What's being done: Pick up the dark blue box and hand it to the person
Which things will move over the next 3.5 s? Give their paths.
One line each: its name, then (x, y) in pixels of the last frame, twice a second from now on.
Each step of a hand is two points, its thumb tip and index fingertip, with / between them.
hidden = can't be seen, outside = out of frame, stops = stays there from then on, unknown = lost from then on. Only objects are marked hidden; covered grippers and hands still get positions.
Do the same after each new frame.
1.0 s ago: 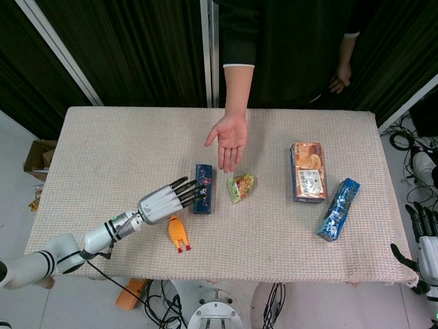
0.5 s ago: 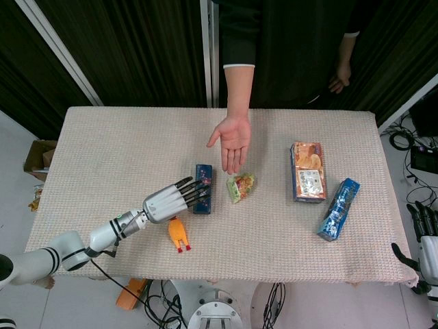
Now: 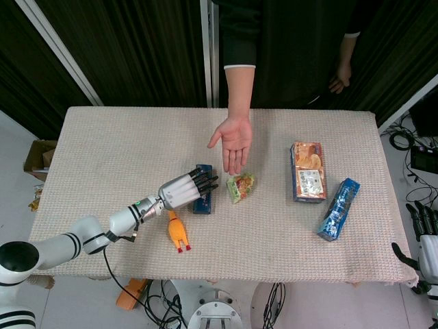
dark blue box: (203, 189) (203, 189) (197, 190) (185, 183) (175, 155) (201, 149) (218, 148) (220, 147)
left robot hand: (190, 199)/(218, 186) (192, 198)/(218, 190) (189, 198)/(211, 196) (177, 193)/(198, 191) (168, 166)/(190, 161) (195, 159)/(218, 155) (211, 163)/(237, 144) (172, 169)/(199, 135)
right robot hand: (393, 243)/(407, 204) (393, 243)/(407, 204) (395, 243)/(409, 204) (394, 243)/(409, 204) (391, 243)/(405, 204) (397, 244)/(412, 204) (400, 244)/(415, 205) (400, 244)/(416, 205)
human hand (person's right) on the left: (209, 147)/(226, 171) (209, 147)/(227, 171) (210, 147)/(228, 171) (210, 147)/(228, 171) (199, 145)/(215, 170) (193, 140)/(209, 168) (195, 136)/(208, 168) (198, 136)/(209, 168)

